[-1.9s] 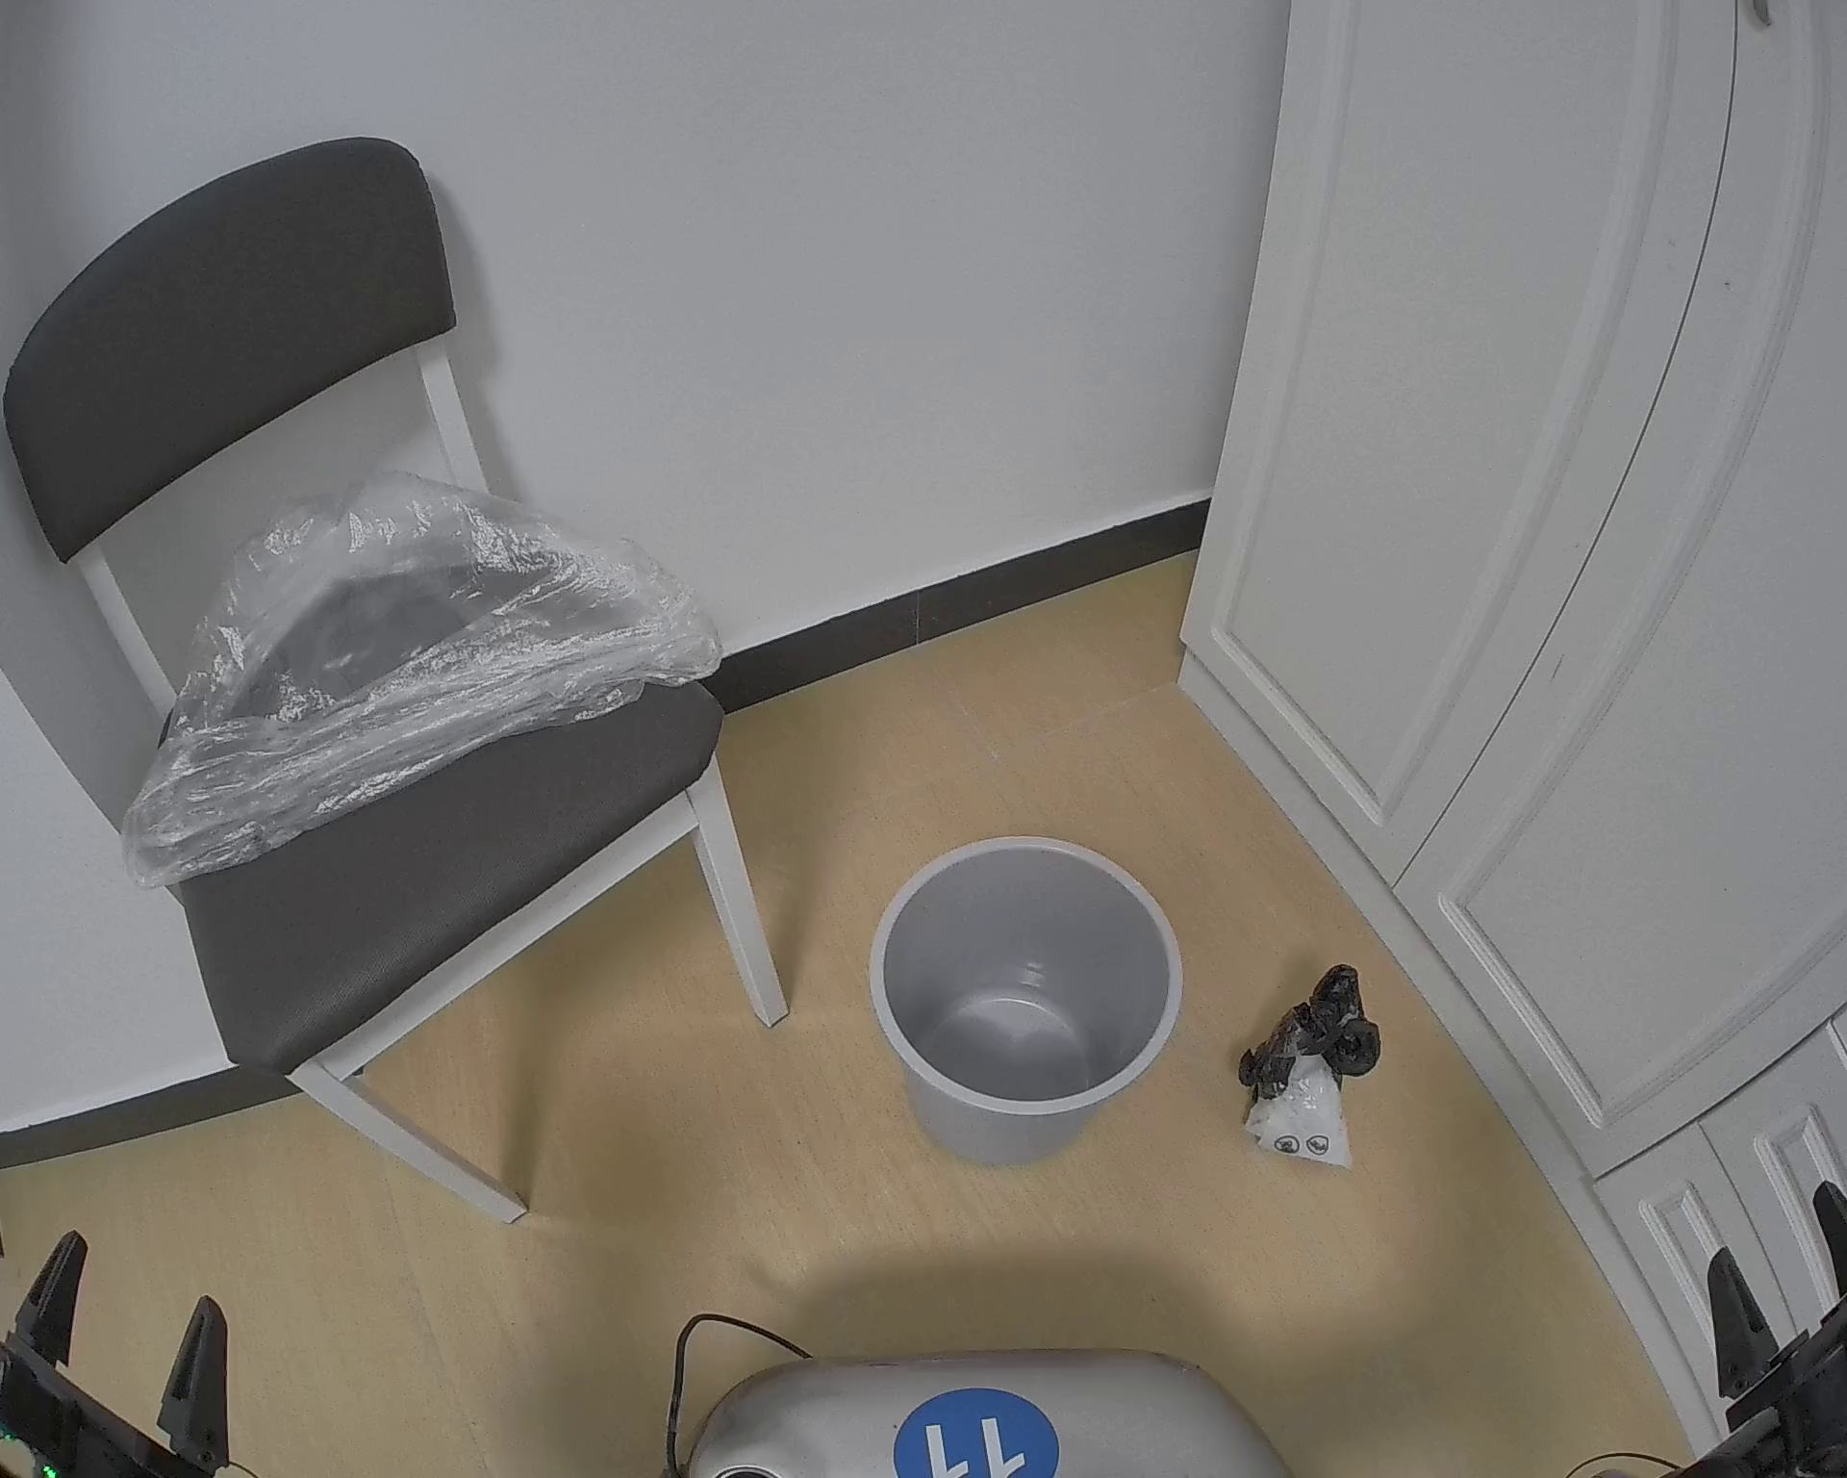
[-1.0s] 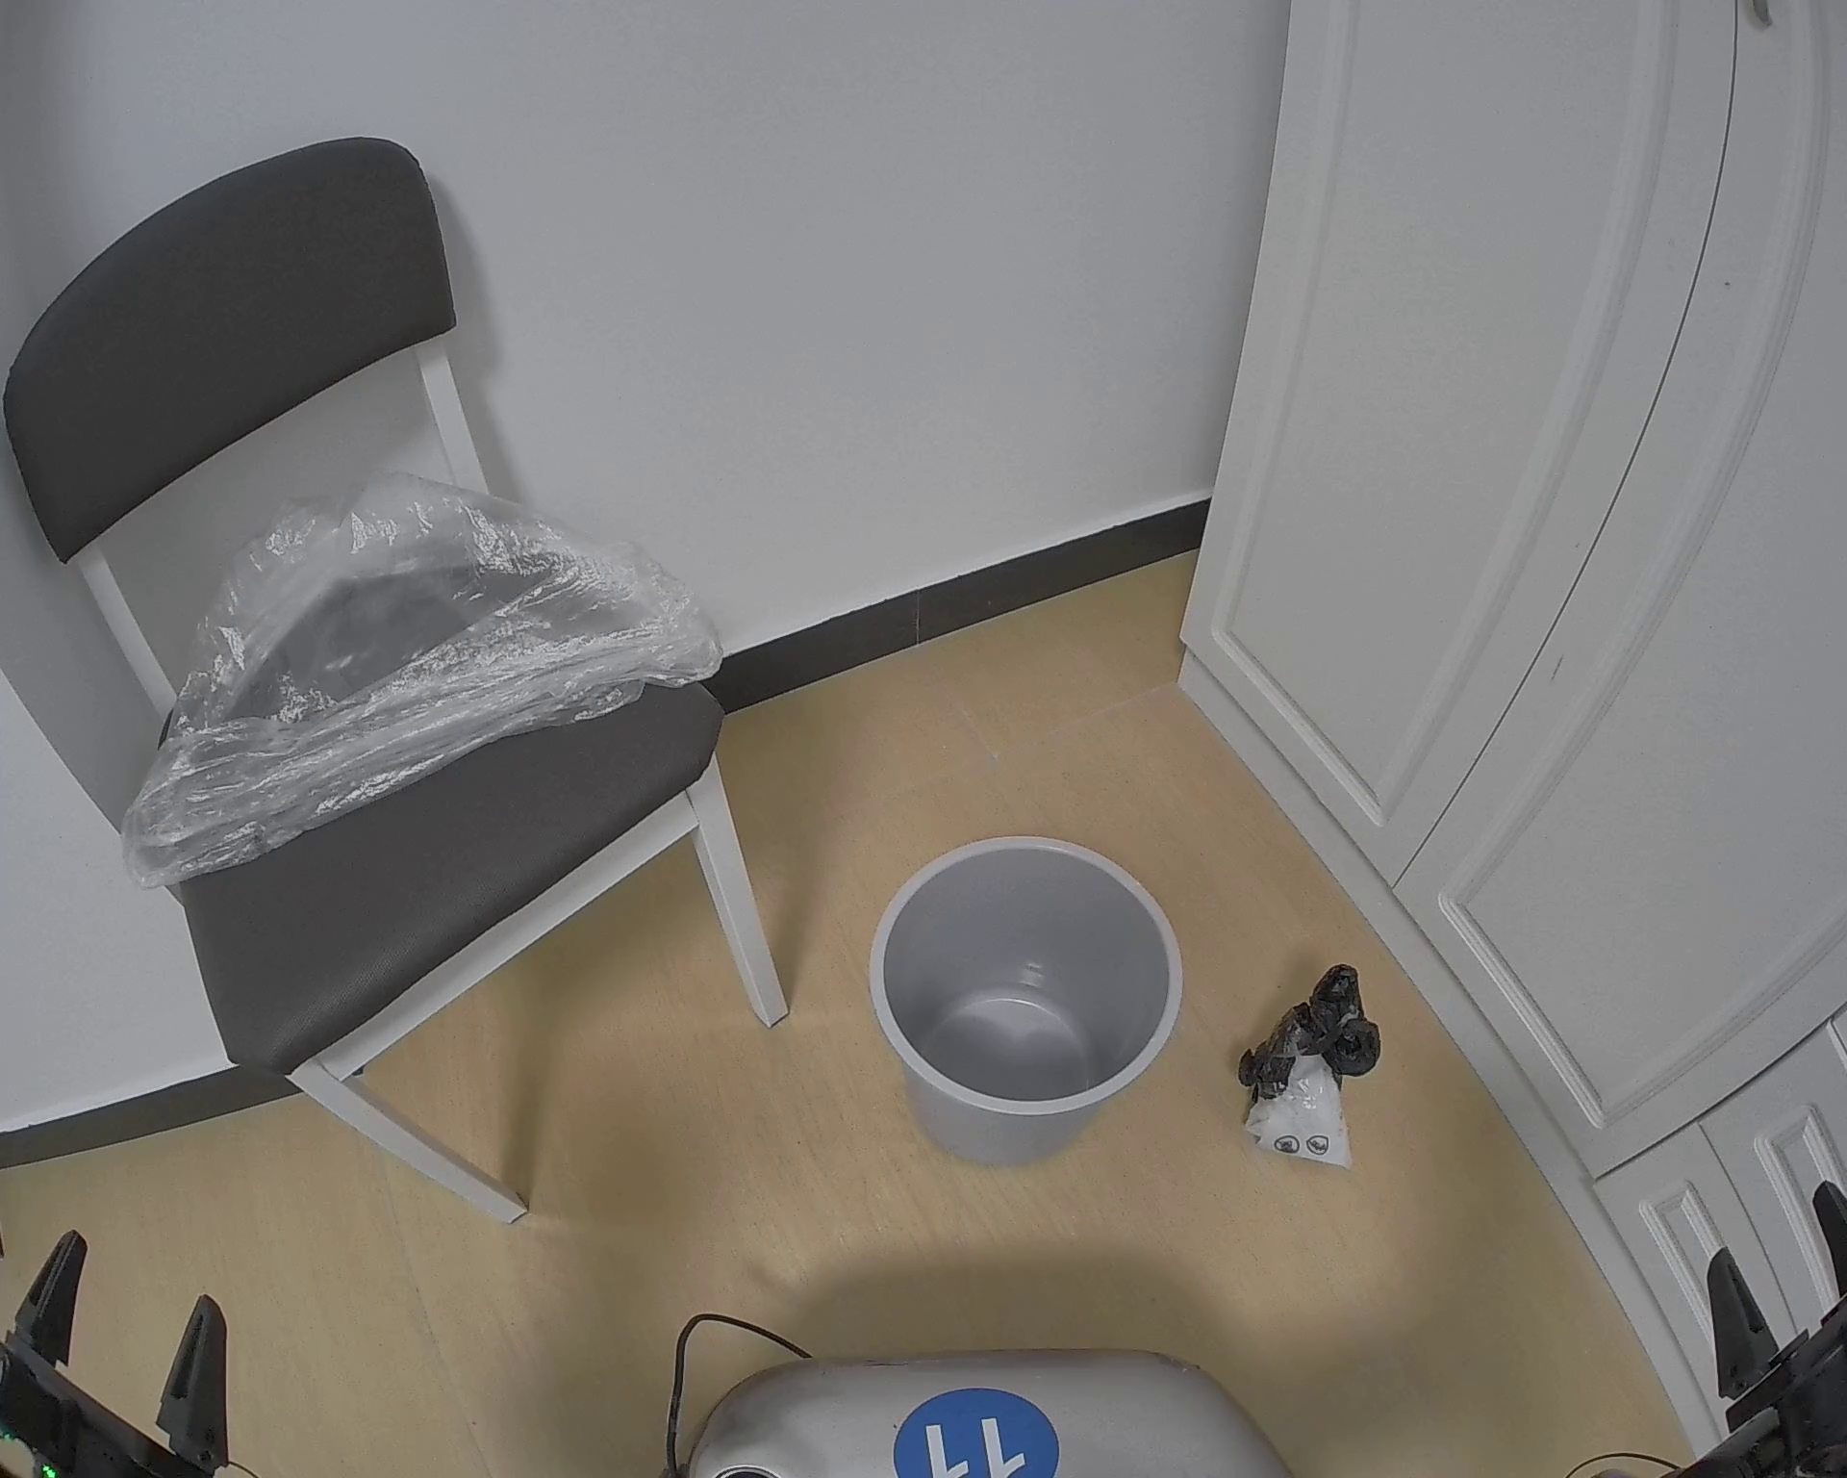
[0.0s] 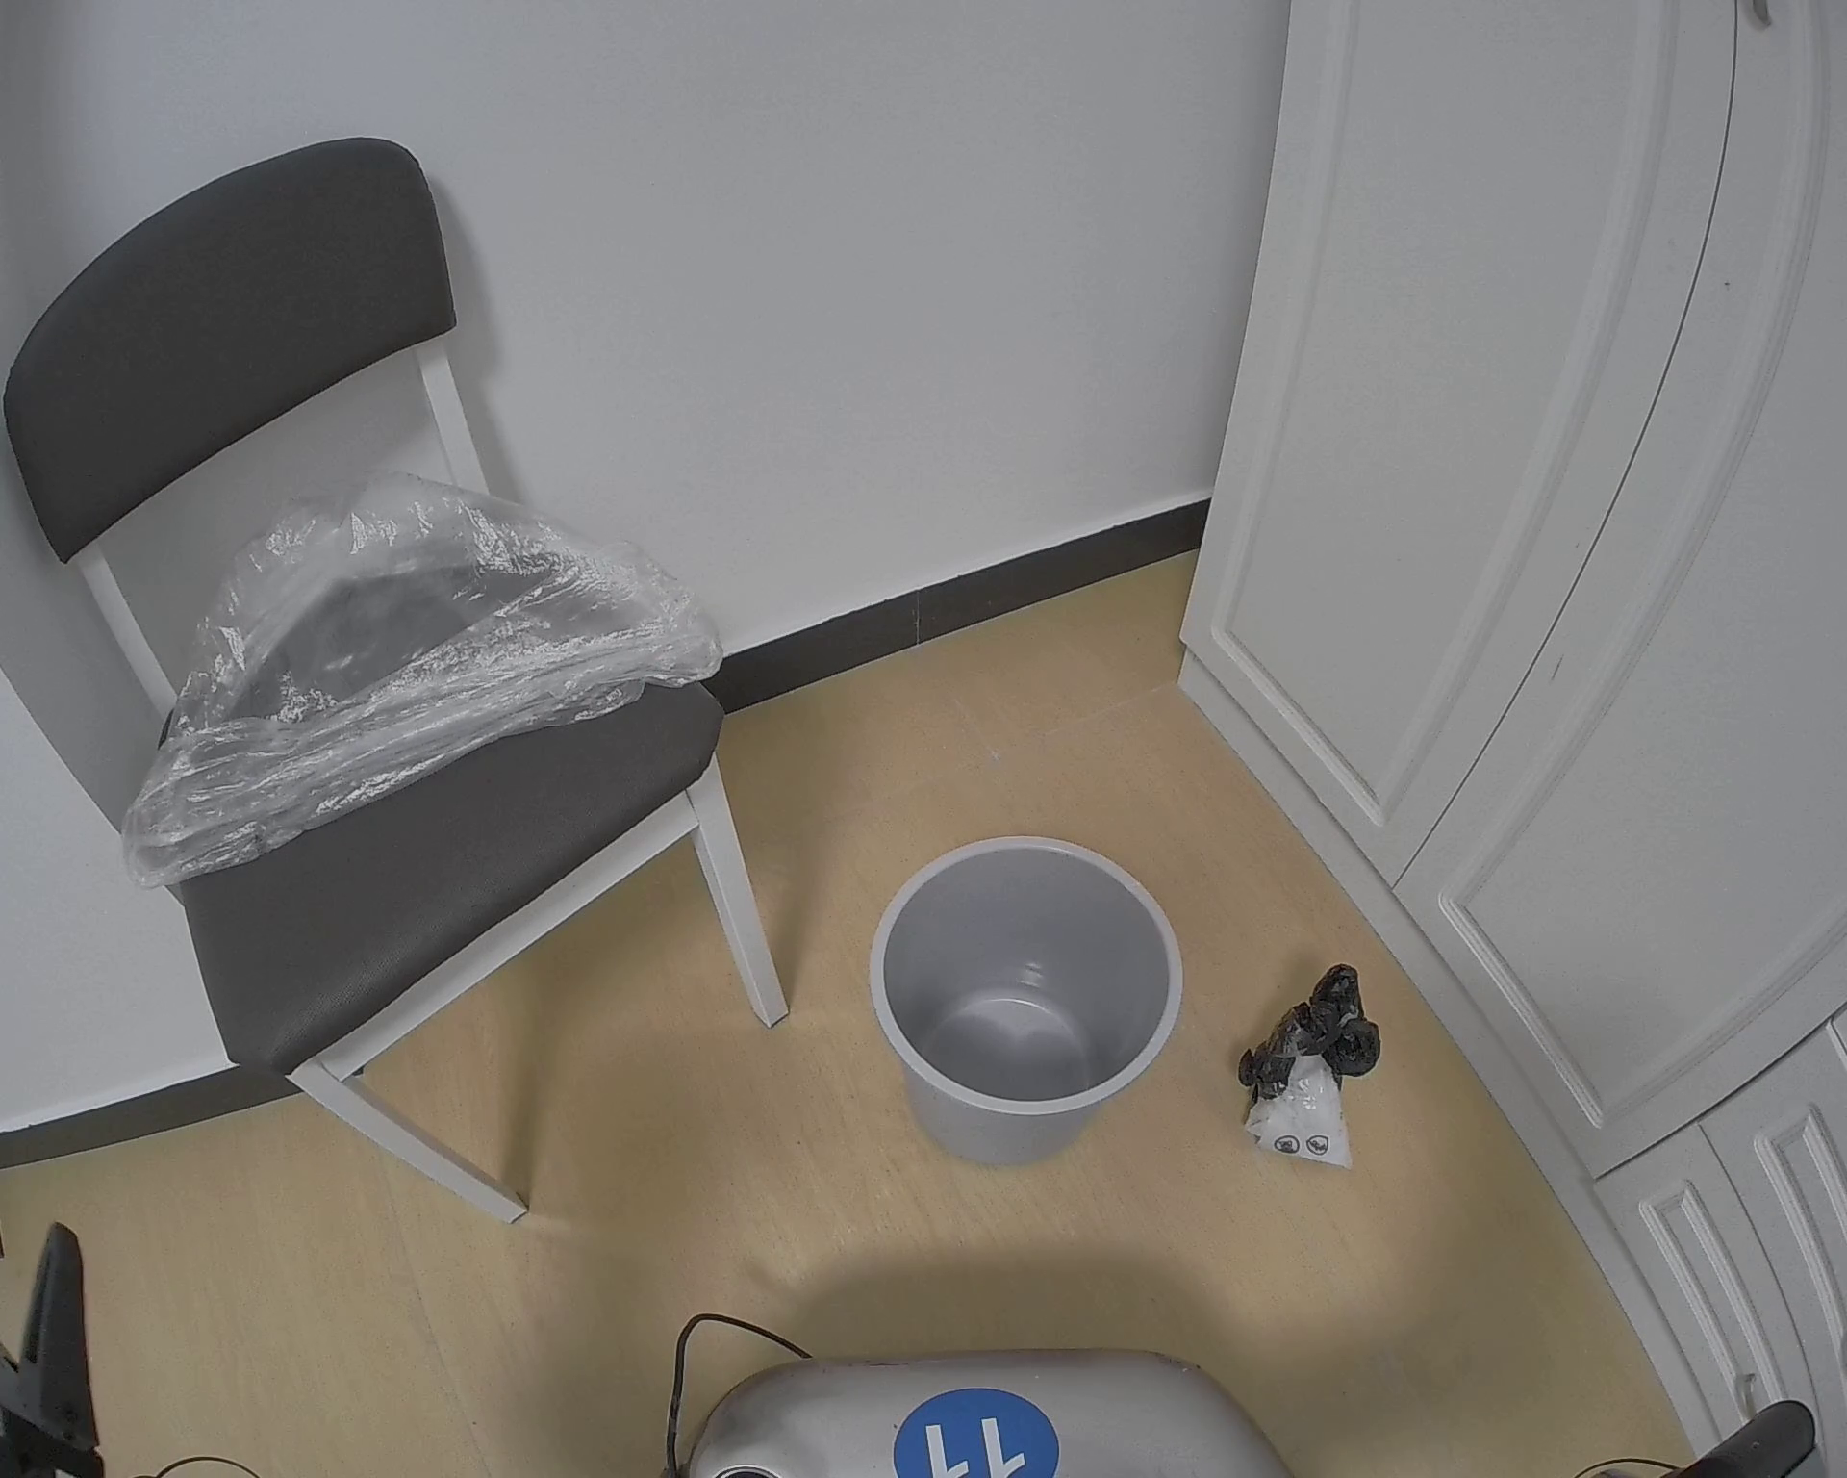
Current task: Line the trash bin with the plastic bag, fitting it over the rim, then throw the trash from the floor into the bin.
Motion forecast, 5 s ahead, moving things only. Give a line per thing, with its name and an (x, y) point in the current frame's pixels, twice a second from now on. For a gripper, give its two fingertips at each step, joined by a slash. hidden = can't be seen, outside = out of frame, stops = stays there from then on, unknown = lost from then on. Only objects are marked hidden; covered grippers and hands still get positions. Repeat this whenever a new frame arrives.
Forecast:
robot's left gripper: outside/(63, 1224) outside/(65, 1043) outside/(101, 891) outside/(130, 926) (16, 857)/(139, 926) (45, 815)/(158, 888) (54, 813)/(162, 882) (47, 728)/(153, 782) (32, 779)/(138, 837) (48, 792)/(151, 848) (87, 741)/(171, 787)
robot's right gripper: outside outside (1842, 568)/outside (1804, 559)/outside (1752, 591)/(1827, 670) (1744, 596)/(1821, 674) (1738, 600)/(1816, 677) (1738, 601)/(1816, 678) (1736, 611)/(1814, 686) (1723, 638)/(1805, 704) (1708, 654)/(1793, 717)

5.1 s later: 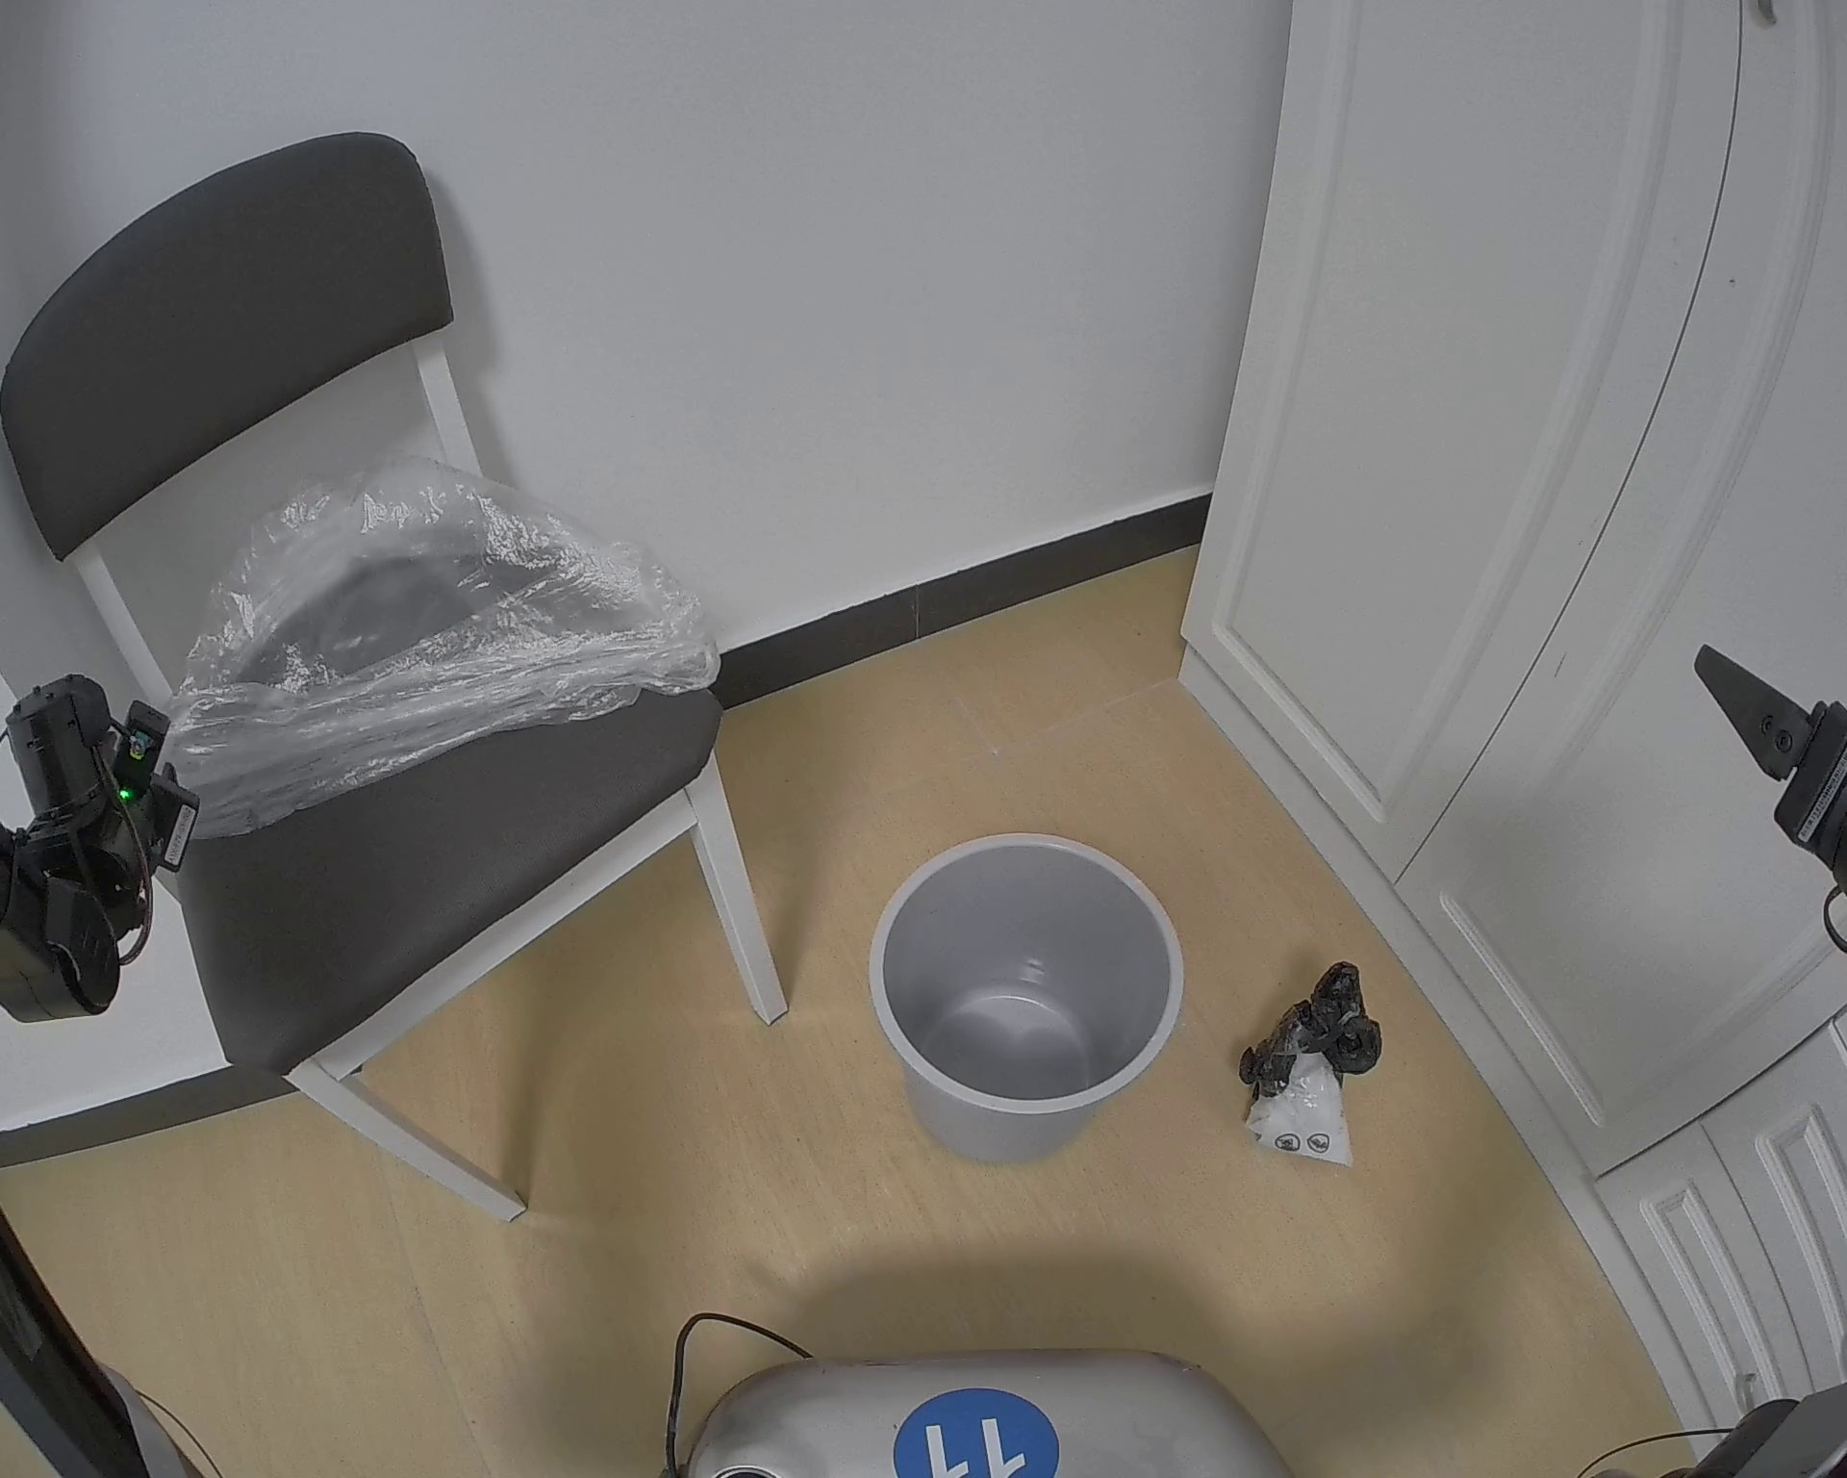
clear plastic bag: (427, 650) (430, 644) (442, 638) (446, 667) (449, 683) (448, 701) (447, 707) (447, 707) (451, 701) (476, 686) (526, 668)
robot's left gripper: (112, 747)/(159, 773) (139, 741)/(145, 744) (130, 738)/(136, 742) (142, 807)/(148, 810) (169, 842)/(176, 845) (165, 862)/(187, 874) (130, 876)/(247, 936) (121, 876)/(231, 927) (169, 890)/(185, 897) (205, 859)/(211, 862) (383, 720)/(391, 722)
robot's right gripper: (1706, 657)/(1791, 719) (1701, 645)/(1788, 709) (1662, 670)/(1755, 723) (1634, 703)/(1730, 747) (1577, 761)/(1680, 788) (1544, 800)/(1653, 816) (1543, 806)/(1652, 819) (1536, 817)/(1647, 828) (1534, 819)/(1645, 830) (1516, 833)/(1630, 839) (1372, 910)/(1506, 907)

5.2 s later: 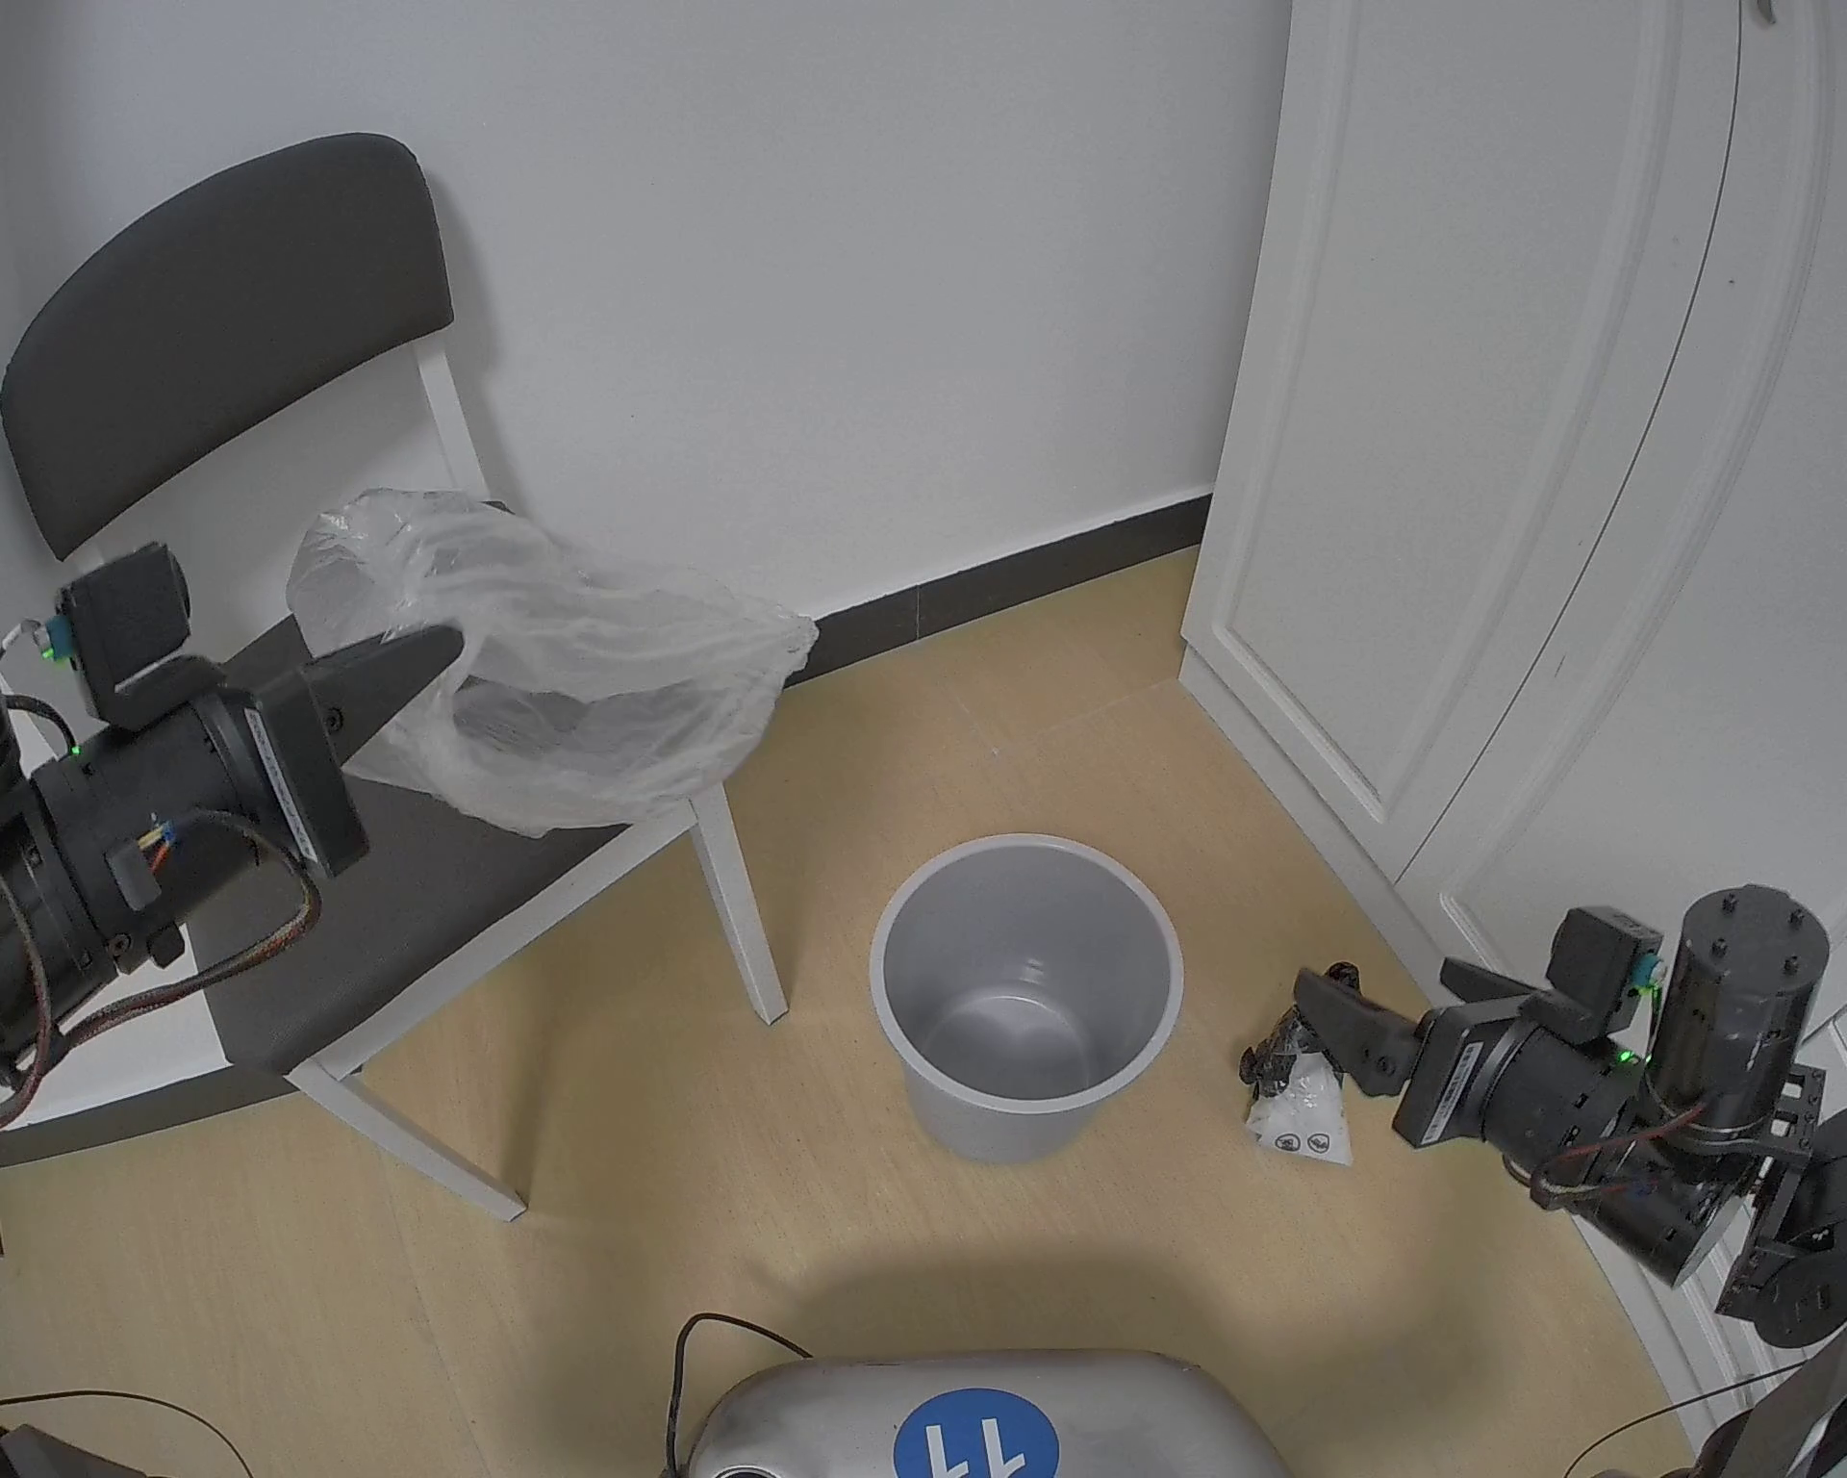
clear plastic bag: (545, 661) (655, 740) (704, 808) (663, 838) (640, 835) (639, 824) (636, 825) (635, 842) (616, 837) (663, 847) (727, 863)
robot's left gripper: (445, 630)/(453, 630) (504, 476)/(512, 472) (497, 460)/(504, 456) (456, 446)/(461, 440) (425, 439)/(429, 433) (416, 450)/(419, 445) (424, 465)/(426, 460) (416, 474)/(417, 470) (367, 473)/(366, 469) (420, 540)/(421, 539) (464, 583)/(467, 584)
robot's right gripper: (1307, 977)/(1446, 967) (1211, 1097)/(1358, 1063) (1207, 1128)/(1355, 1088) (1169, 1114)/(1318, 1082) (1086, 1090)/(1236, 1067) (1050, 1087)/(1193, 1084) (1030, 1102)/(1176, 1094) (1035, 1102)/(1180, 1095) (1038, 1114)/(1183, 1104) (1100, 1100)/(1135, 1099) (1142, 1047)/(1150, 1047)

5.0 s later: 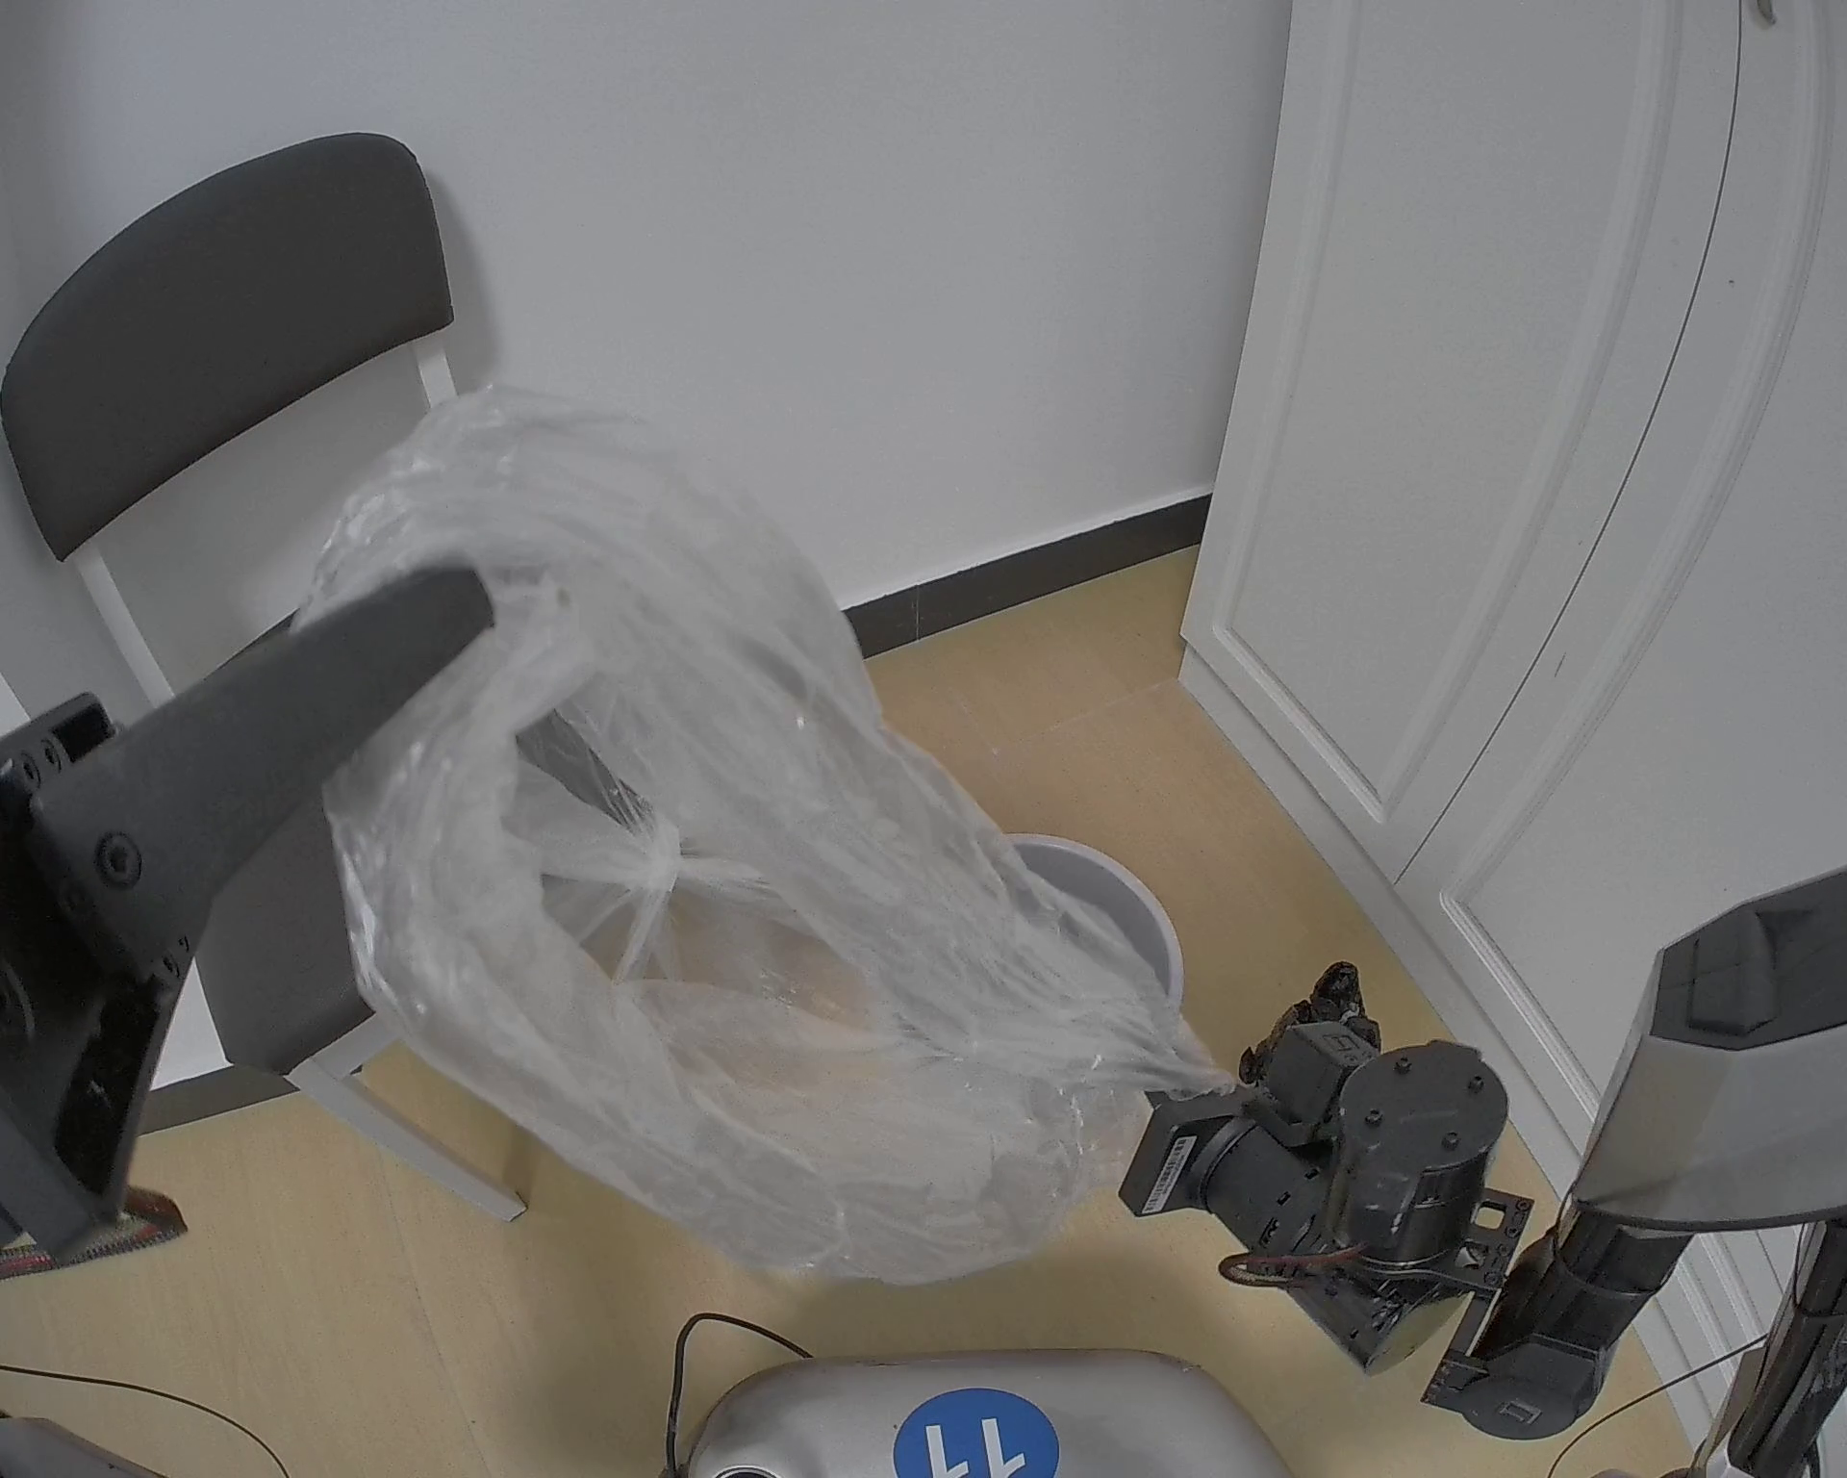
clear plastic bag: (727, 863) (875, 975) (1023, 1087) (1114, 1122) (1116, 1051) (1102, 1030) (1097, 1026) (1093, 1022) (1091, 1007) (1102, 1002) (1154, 1078)
robot's left gripper: (464, 583)/(467, 584) (633, 896)/(643, 905) (703, 997)/(714, 1007) (664, 980)/(675, 988) (576, 934)/(586, 941) (533, 936)/(543, 943) (502, 924)/(512, 930) (482, 908)/(491, 914) (459, 892)/(469, 898) (493, 869)/(503, 874) (687, 913)/(698, 920)
robot's right gripper: (1142, 1047)/(1150, 1047) (1309, 912)/(1317, 911) (1417, 993)/(1425, 990) (1622, 913)/(1628, 910) (1650, 902)/(1656, 899) (1643, 925)/(1649, 922) (1651, 941)/(1658, 937) (1668, 945)/(1675, 942) (1685, 941)/(1692, 938) (1683, 941)/(1690, 937) (1615, 939)/(1622, 935)

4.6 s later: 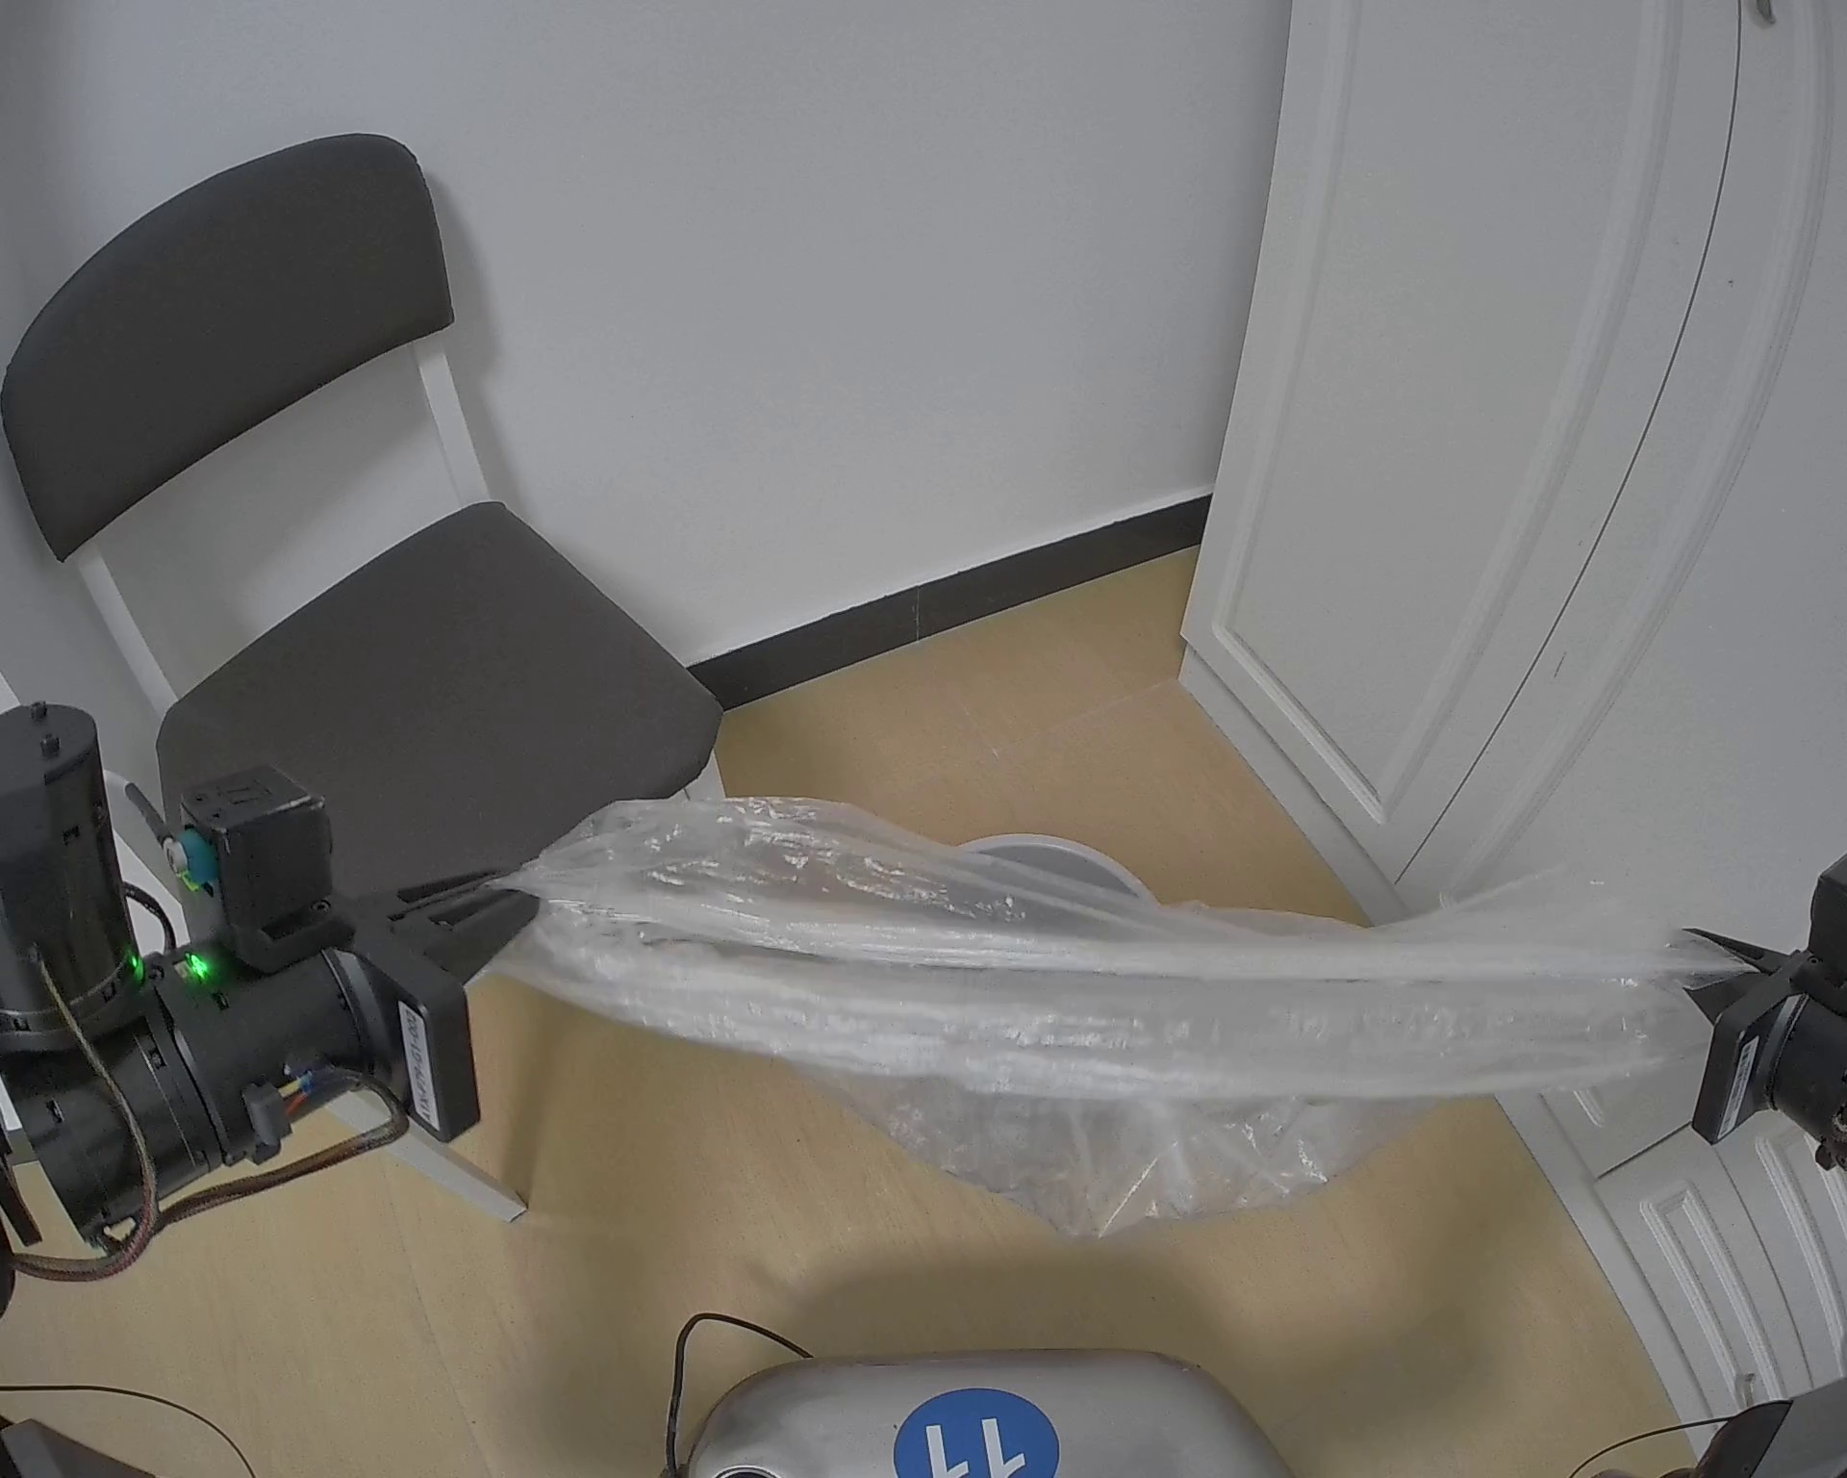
clear plastic bag: (1105, 1002) (1166, 1097) (1123, 1046) (1099, 1009) (1106, 992) (1108, 981) (1094, 995) (1079, 1008) (1060, 1013) (1033, 1005) (1007, 997)
robot's left gripper: (523, 882)/(533, 888) (732, 939)/(743, 946) (973, 957)/(986, 963) (1036, 921)/(1049, 925) (1005, 893)/(1017, 896) (988, 856)/(999, 857) (983, 874)/(993, 875) (977, 905)/(986, 906) (946, 861)/(955, 860) (894, 817)/(902, 815) (859, 816)/(866, 814)
robot's right gripper: (1676, 944)/(1683, 940) (1590, 925)/(1597, 921) (1389, 853)/(1397, 851) (1286, 867)/(1294, 865) (1290, 875)/(1298, 873) (1300, 840)/(1308, 839) (1274, 880)/(1282, 879) (1261, 907)/(1268, 906) (1236, 896)/(1243, 896) (1236, 858)/(1242, 859) (1154, 883)/(1160, 885)

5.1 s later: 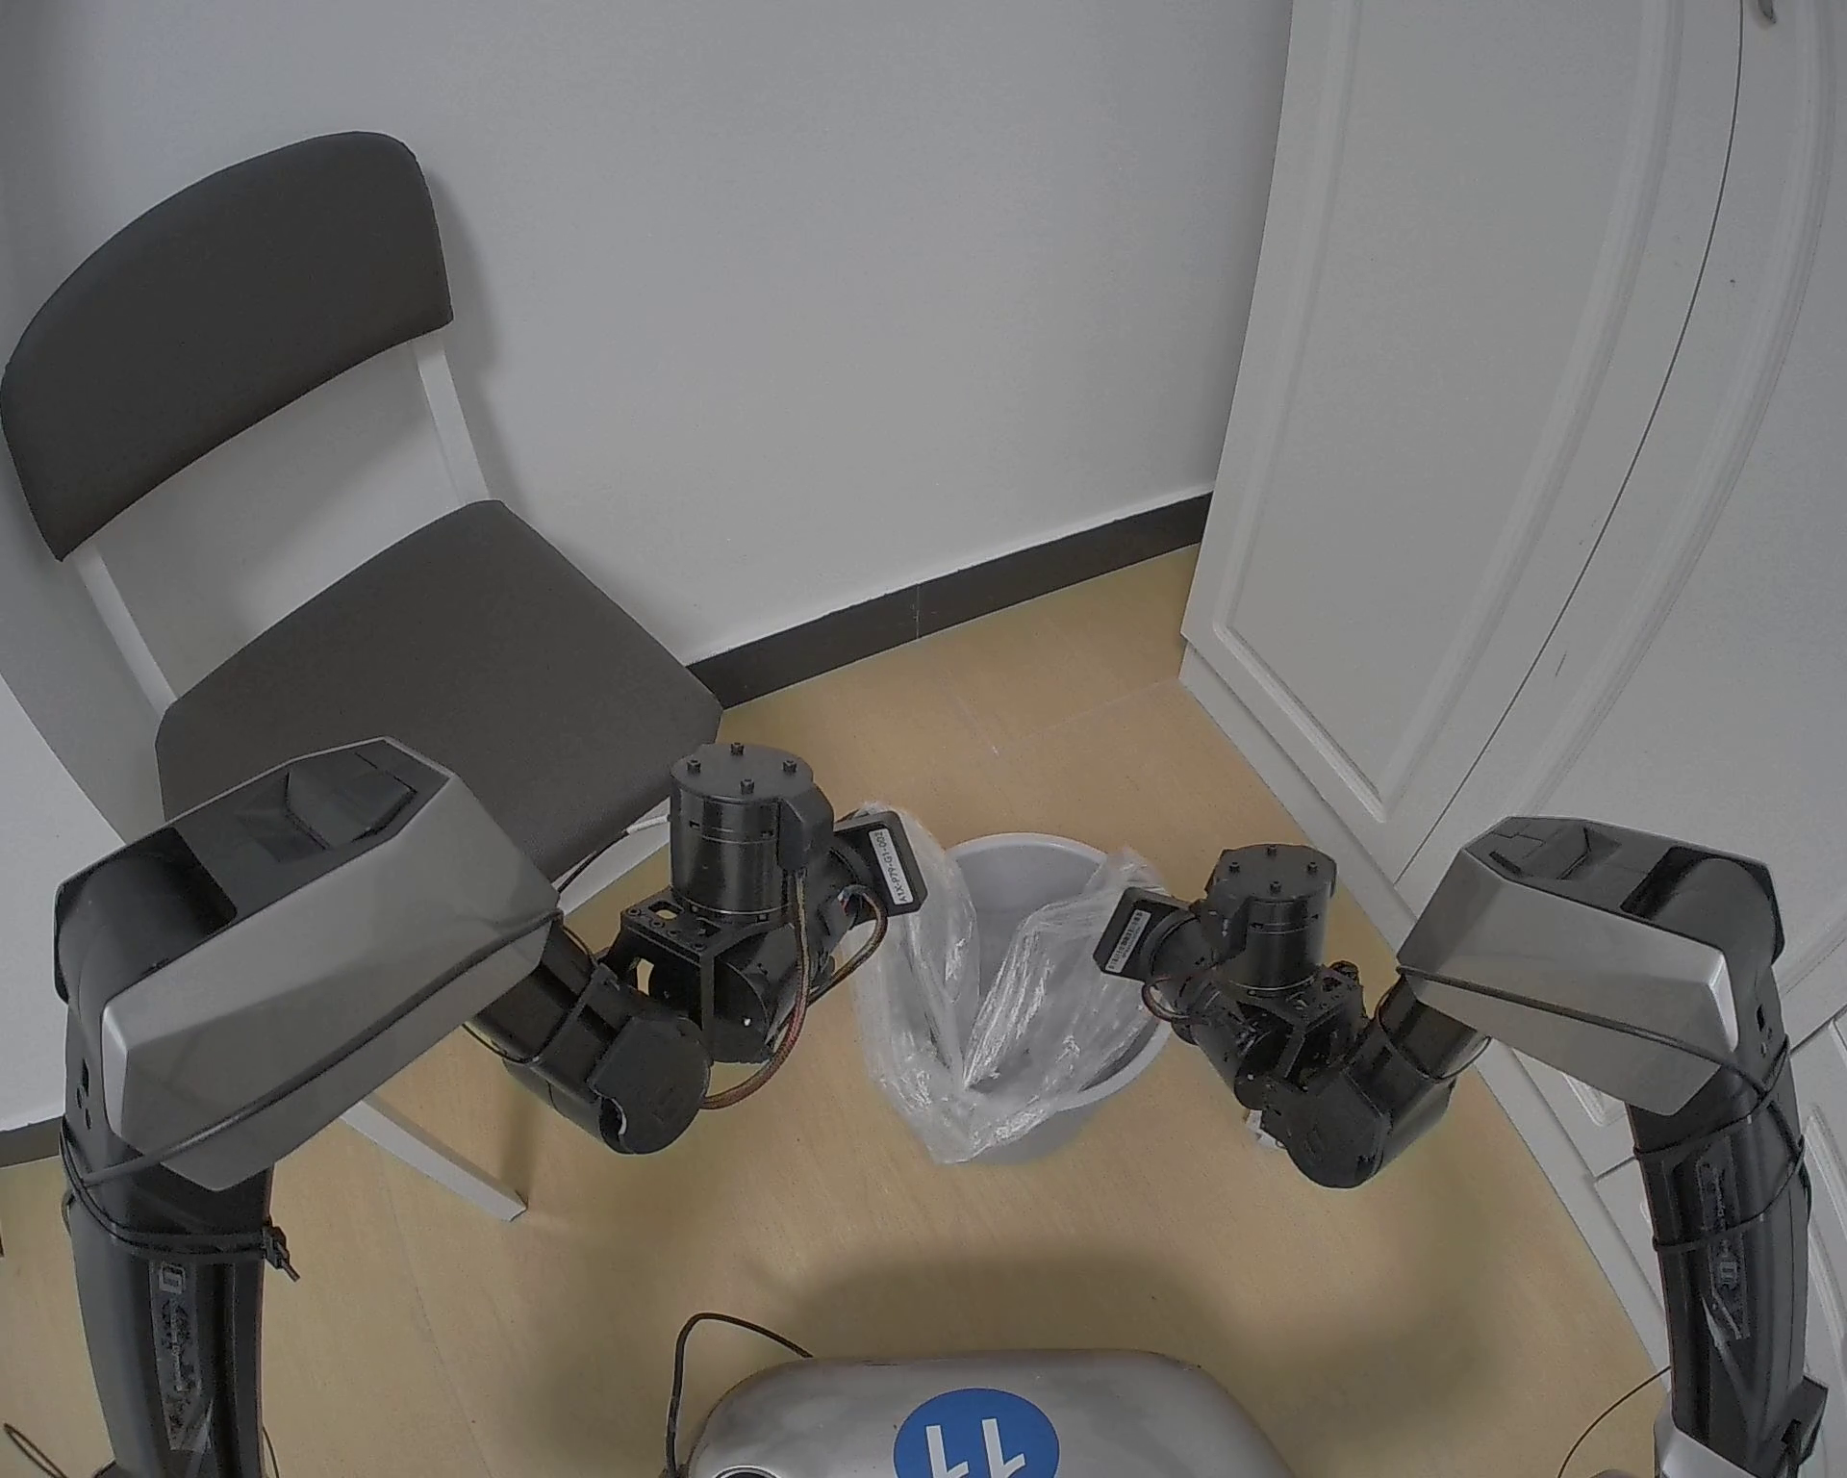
clear plastic bag: (1001, 996) (1025, 1000) (1049, 1003) (1044, 1002) (1041, 1004) (1044, 1014) (1048, 1032) stops
robot's left gripper: (862, 821)/(870, 819) (947, 872)/(955, 871) (991, 840)/(998, 838) (951, 850)/(958, 848) (862, 873)/(868, 871) (816, 905)/(823, 905) (796, 939)/(803, 941) (804, 949)/(811, 951) (791, 944)/(799, 945) (766, 950)/(774, 951) (736, 945)/(743, 947)
robot's right gripper: (1135, 886)/(1141, 887) (1116, 909)/(1121, 911) (1159, 882)/(1165, 884) (1188, 874)/(1194, 876) (1238, 884)/(1244, 885) (1293, 937)/(1299, 936) (1286, 1007)/(1292, 1006) (1264, 1030)/(1270, 1029) (1261, 1005)/(1267, 1004) (1280, 1020)/(1286, 1019) (1288, 1020)/(1294, 1019)

